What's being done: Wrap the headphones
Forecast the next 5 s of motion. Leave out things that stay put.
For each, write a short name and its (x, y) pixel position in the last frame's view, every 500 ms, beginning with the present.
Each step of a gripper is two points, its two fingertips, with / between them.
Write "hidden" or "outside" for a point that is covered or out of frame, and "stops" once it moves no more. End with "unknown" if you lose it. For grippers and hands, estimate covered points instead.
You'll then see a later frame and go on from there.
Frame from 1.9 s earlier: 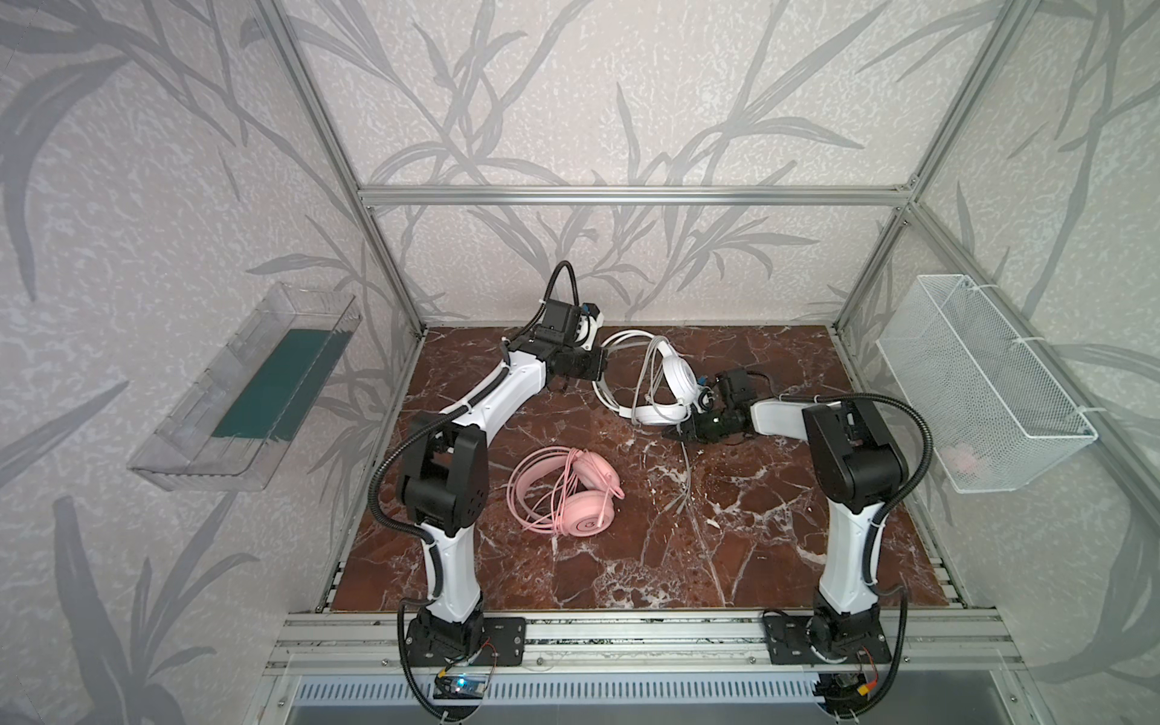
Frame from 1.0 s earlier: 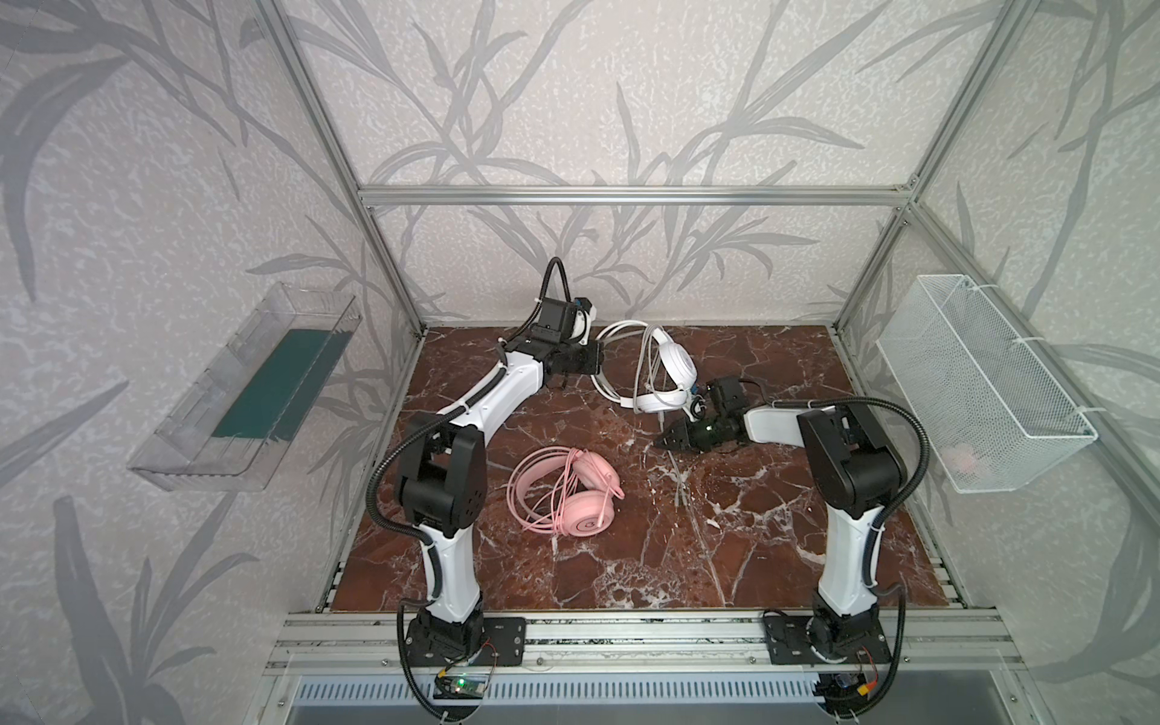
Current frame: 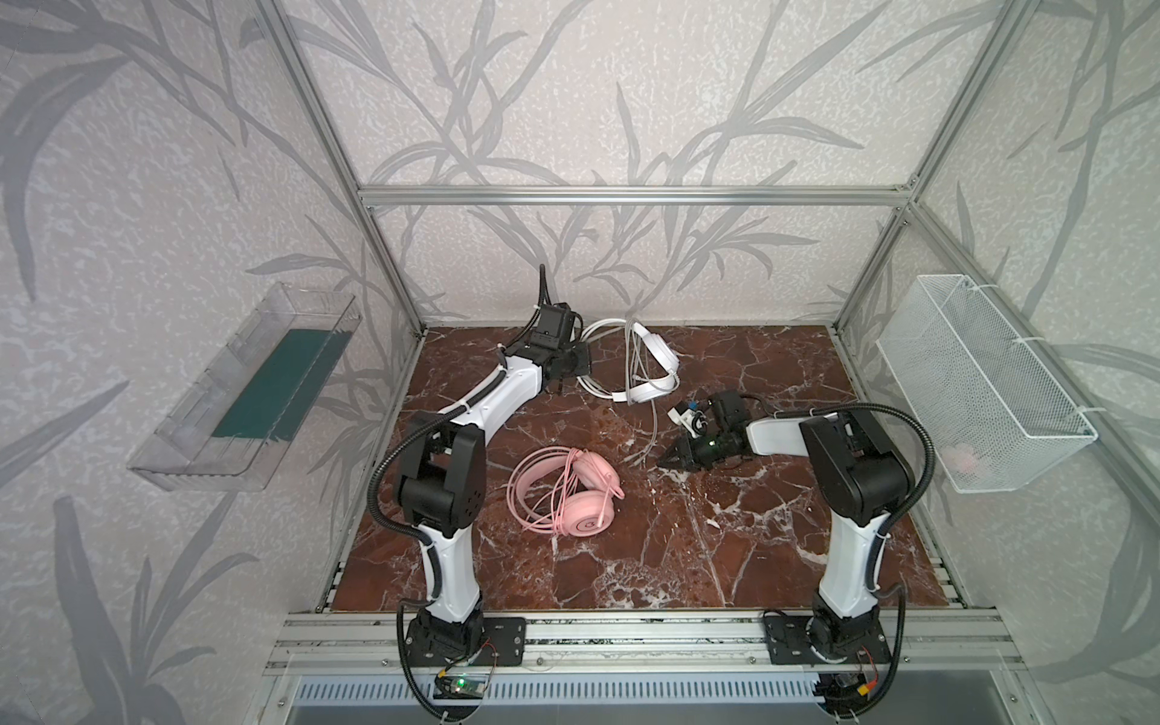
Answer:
robot's left gripper: (585, 357)/(585, 357) (583, 357)/(583, 357) (581, 361)/(581, 361) (582, 361)/(583, 361) (583, 363)/(583, 363) (583, 364)/(583, 364) (586, 359)/(586, 359) (586, 358)/(586, 358) (587, 353)/(587, 353) (590, 369)/(590, 368) (601, 385)/(601, 385)
robot's right gripper: (657, 464)/(660, 465) (654, 470)/(662, 464) (652, 467)/(664, 458) (658, 418)/(672, 418) (645, 396)/(658, 400) (639, 396)/(648, 400) (628, 406)/(637, 411) (628, 406)/(634, 410) (630, 420)/(633, 423) (639, 437)/(640, 438) (670, 450)/(671, 451)

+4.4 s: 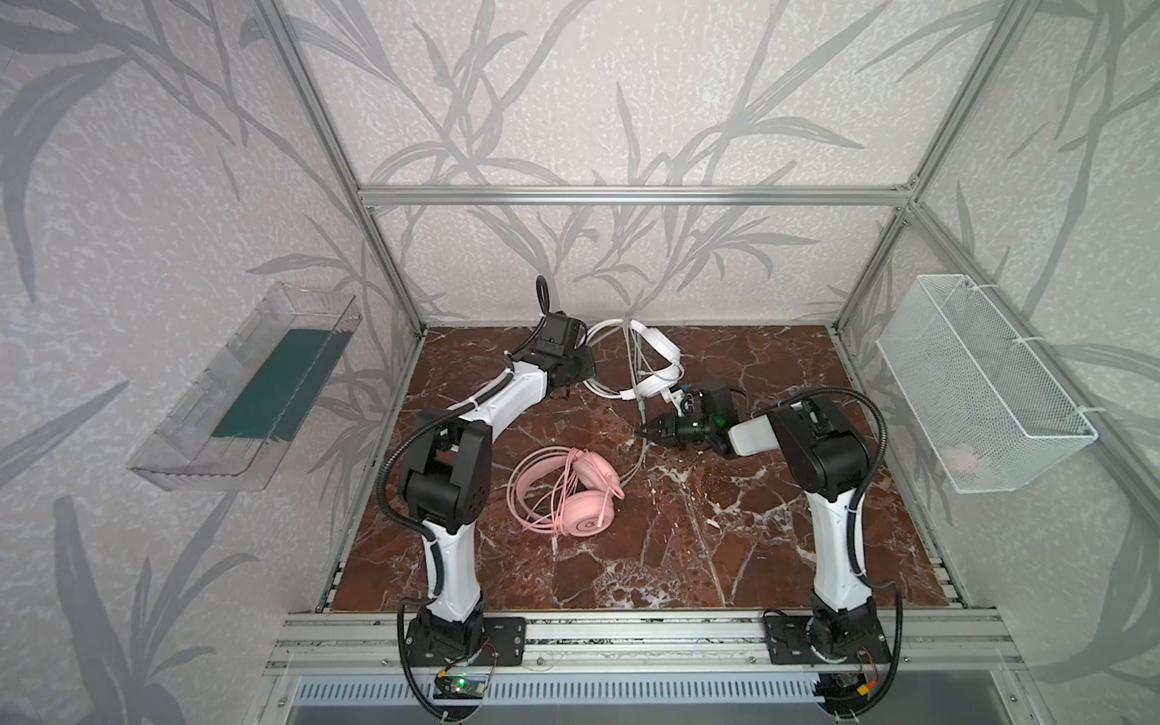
white headphones: (633, 359) (643, 372) (653, 386) (662, 397) stops
robot's left gripper: (589, 363)/(589, 363) (599, 381)/(599, 381) (608, 395)/(608, 395) (616, 403)/(616, 403) stops
robot's right gripper: (636, 432)/(637, 433) (664, 450)/(665, 451) (681, 456)/(682, 458) (683, 471)/(684, 472) (679, 477)/(686, 483) (683, 461)/(696, 456) (700, 485)/(700, 456) (685, 493)/(676, 468) (685, 492)/(673, 467) (681, 488)/(672, 471) (677, 482)/(676, 479)

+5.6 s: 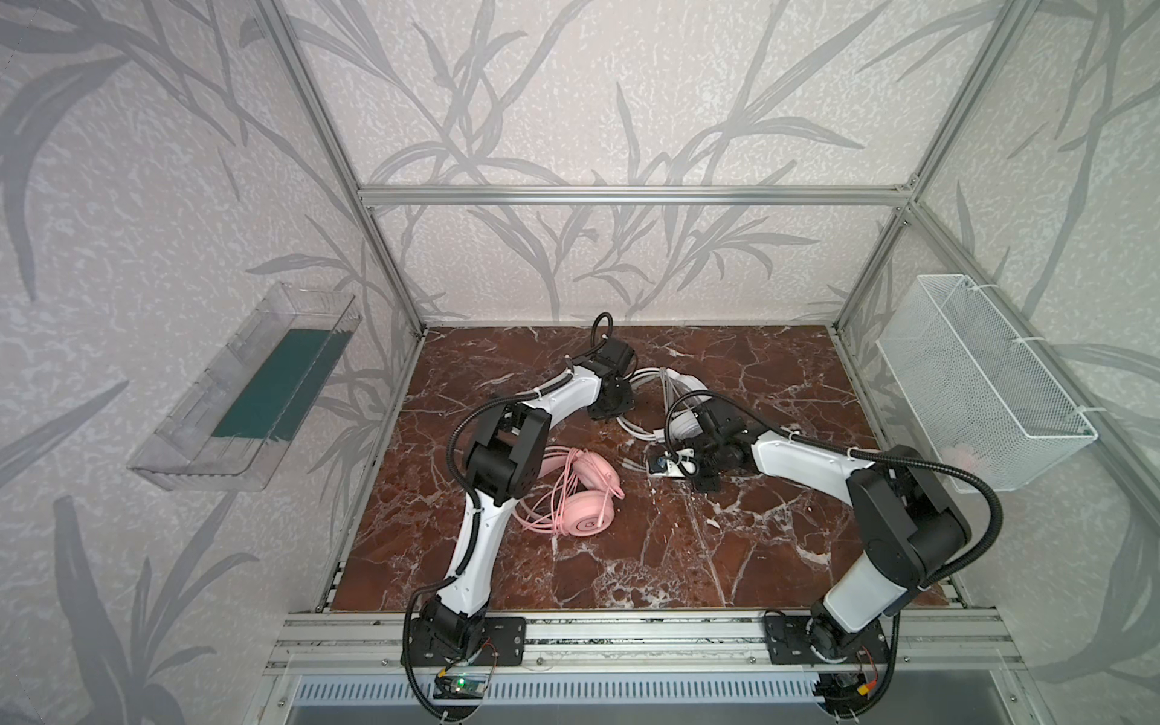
white headphones: (663, 406) (665, 408) (667, 408) (667, 408) (667, 408) (668, 411) (671, 415) (673, 418) (674, 421) (675, 423) (683, 433)
robot's left gripper: (623, 410)/(623, 410) (622, 411)/(623, 411) (623, 412)/(623, 412) (623, 413)/(623, 413) (624, 414)/(624, 414) (627, 418)/(628, 418) (629, 420)/(629, 420) (631, 424)/(631, 424) (632, 427)/(632, 427) (632, 430)/(632, 430) (642, 436)/(642, 435)
robot's right gripper: (672, 480)/(672, 477) (679, 469)/(679, 467) (676, 454)/(677, 453) (662, 455)/(663, 454) (653, 448)/(655, 449) (655, 435)/(657, 435) (659, 435)/(662, 435) (657, 432)/(666, 433) (656, 420)/(674, 422) (684, 390)/(727, 395) (745, 385)/(790, 395)

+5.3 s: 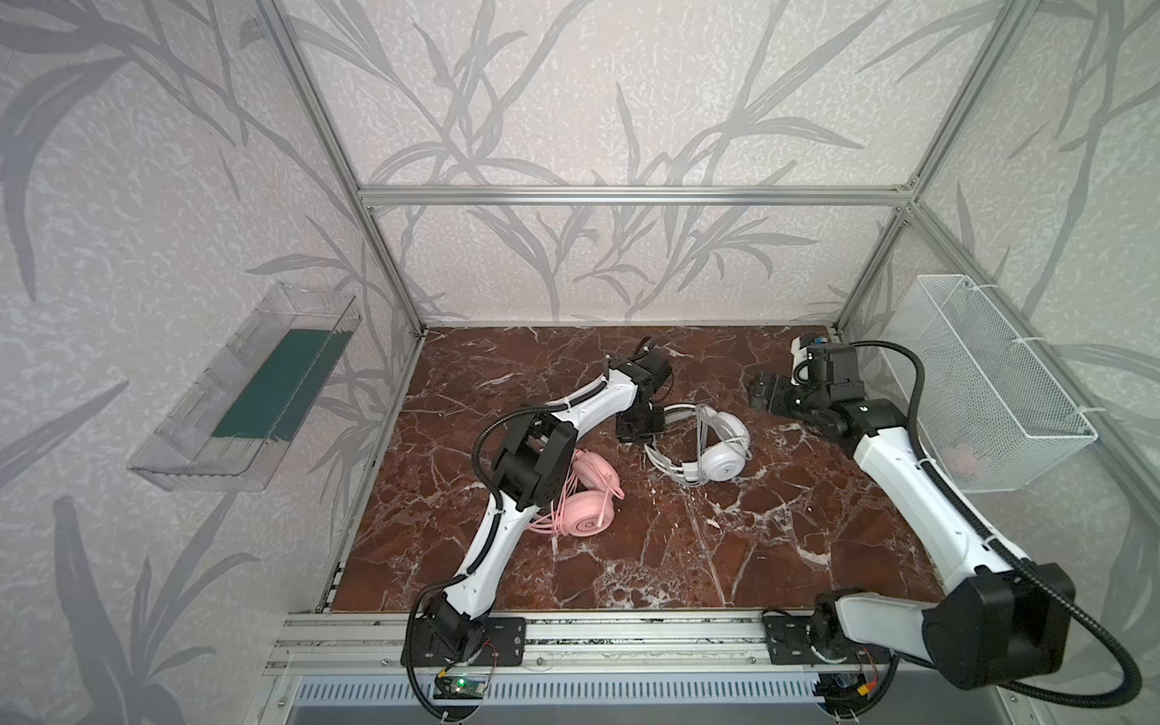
robot's left gripper: (653, 447)/(653, 447) (653, 464)/(669, 463) (642, 440)/(682, 438) (564, 390)/(609, 382) (483, 482)/(483, 482) (500, 509)/(501, 509) (515, 497)/(515, 497) (484, 430)/(488, 428) (414, 427)/(460, 408) (420, 420)/(465, 402) (436, 423)/(480, 410)
robot's right gripper: (751, 385)/(797, 396) (753, 387)/(798, 396) (752, 386)/(797, 394) (748, 384)/(792, 390) (745, 387)/(789, 392) (744, 389)/(788, 394) (743, 389)/(786, 394) (767, 386)/(812, 396) (786, 412)/(831, 425) (767, 425)/(812, 431) (751, 428)/(794, 427)

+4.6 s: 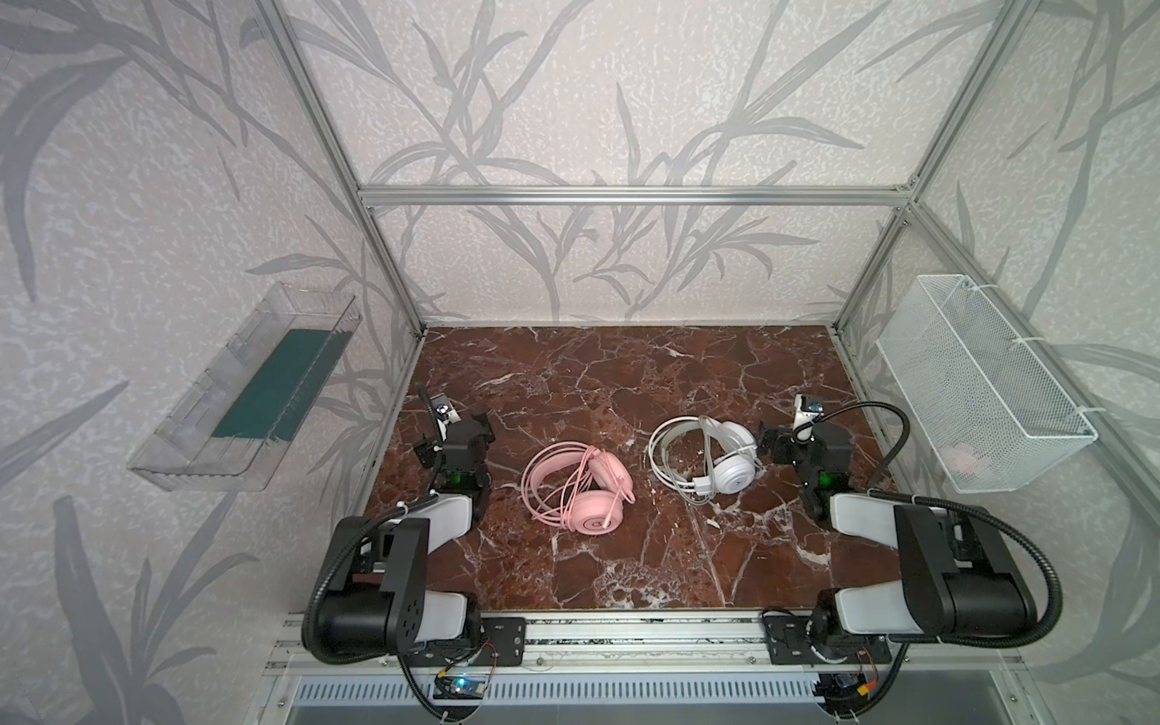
robot's left gripper: (421, 424)/(466, 407) (439, 424)/(483, 413) (442, 422)/(486, 411) (442, 422)/(486, 411) (442, 422)/(486, 411) (443, 421)/(487, 411) (447, 419)/(492, 412) (463, 417)/(479, 414) (449, 419)/(493, 412) stops

